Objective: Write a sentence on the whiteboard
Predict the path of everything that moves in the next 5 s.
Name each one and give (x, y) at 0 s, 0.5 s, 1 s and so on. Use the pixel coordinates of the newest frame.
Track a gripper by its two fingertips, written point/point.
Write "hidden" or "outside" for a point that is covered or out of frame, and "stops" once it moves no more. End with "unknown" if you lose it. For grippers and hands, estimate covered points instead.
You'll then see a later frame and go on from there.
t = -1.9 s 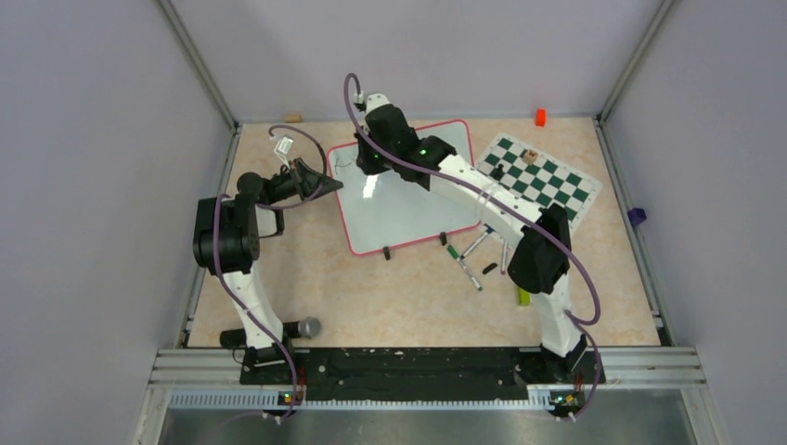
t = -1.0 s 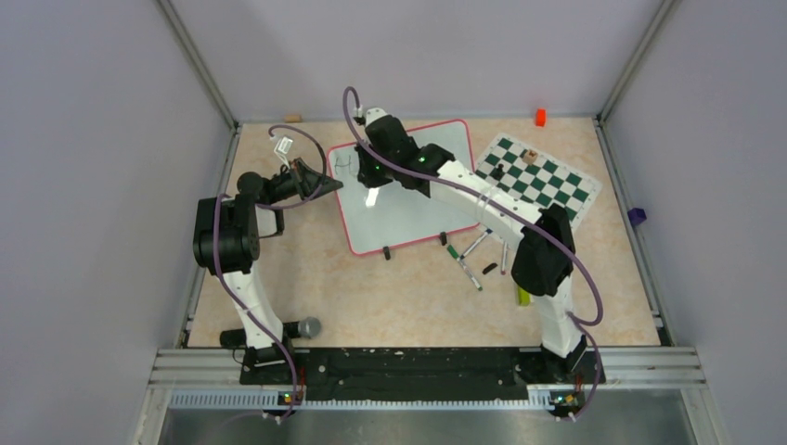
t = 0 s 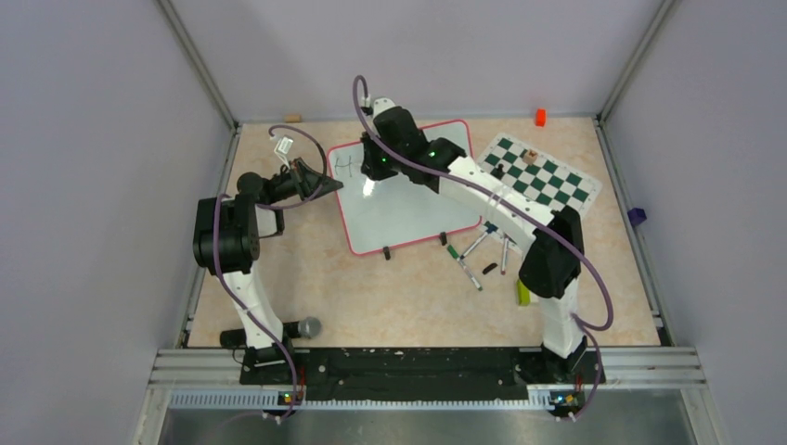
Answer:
robot's right gripper: (364, 169)/(367, 168) (374, 162)/(377, 161) (374, 162)/(377, 162) (374, 162)/(377, 162) (372, 160)/(374, 159) (372, 162)/(374, 162) (370, 166)/(372, 165) (375, 173)/(377, 172) (381, 166)/(383, 165) (378, 159)/(380, 158) (371, 162)/(373, 162)

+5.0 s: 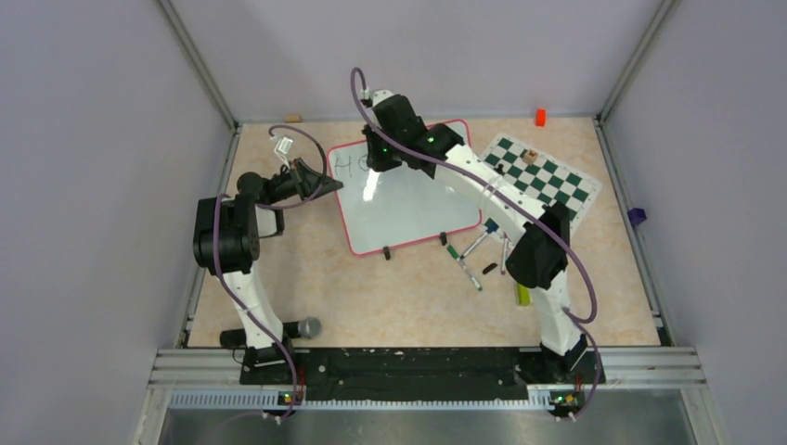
robot's right gripper: (370, 163)/(372, 162) (375, 159)/(377, 159) (396, 165)/(399, 164) (424, 148)/(427, 148) (416, 145)/(419, 144) (419, 153)/(422, 153) (419, 153)/(422, 152) (420, 149)/(423, 148) (405, 150)/(408, 150) (391, 158)/(394, 157) (395, 163)/(397, 162)

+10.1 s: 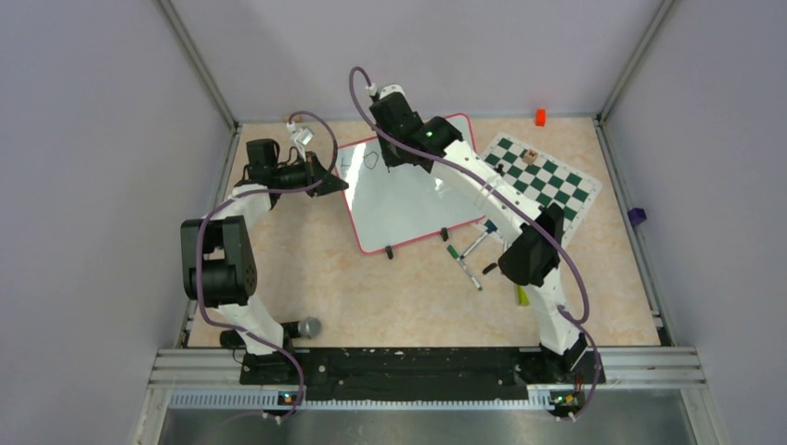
robot's right gripper: (392, 155)/(394, 154) (395, 158)/(397, 157) (392, 165)/(394, 165) (389, 166)/(392, 165) (402, 156)/(404, 155) (404, 155)/(406, 154) (404, 156)/(406, 155) (411, 154)/(413, 153) (411, 149)/(413, 148) (405, 150)/(407, 149) (404, 159)/(407, 159)

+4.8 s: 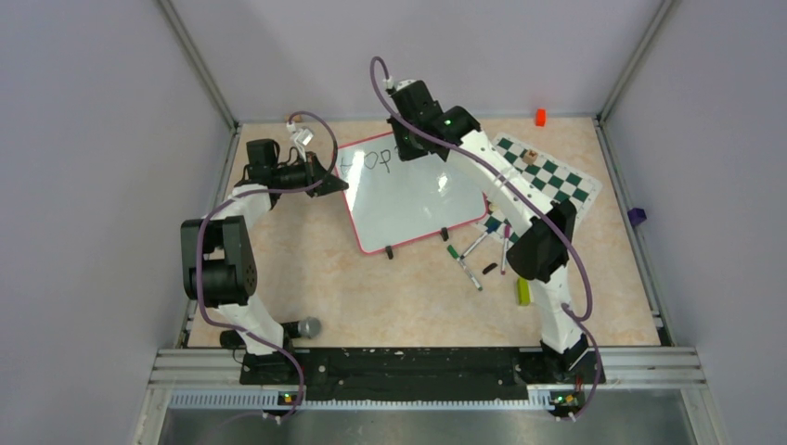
robot's right gripper: (402, 154)/(405, 153) (409, 160)/(411, 159) (413, 159)/(415, 158) (428, 158)/(431, 158) (444, 150)/(446, 149) (423, 160)/(425, 159) (387, 196)/(389, 195) (382, 185)/(385, 184) (379, 185)/(382, 184) (382, 192)/(384, 191) (382, 199)/(384, 198)

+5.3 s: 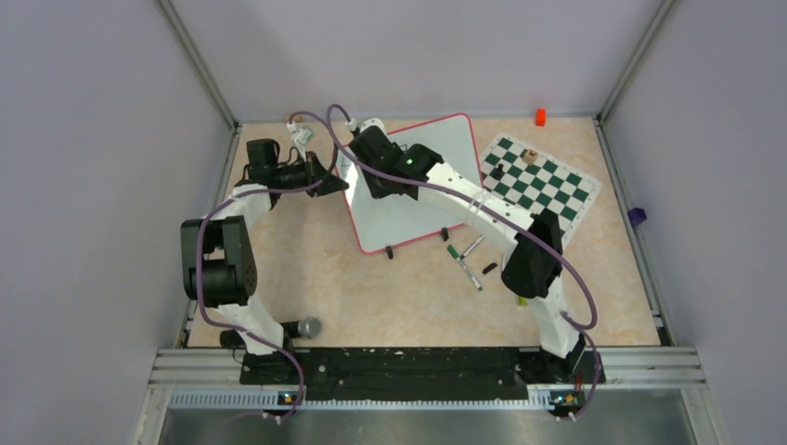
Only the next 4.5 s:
robot's right gripper: (378, 187)/(381, 186) (380, 186)/(383, 185) (381, 184)/(383, 183) (382, 183)/(385, 182) (388, 186)/(390, 185) (390, 190)/(392, 189) (395, 181)/(397, 180) stops

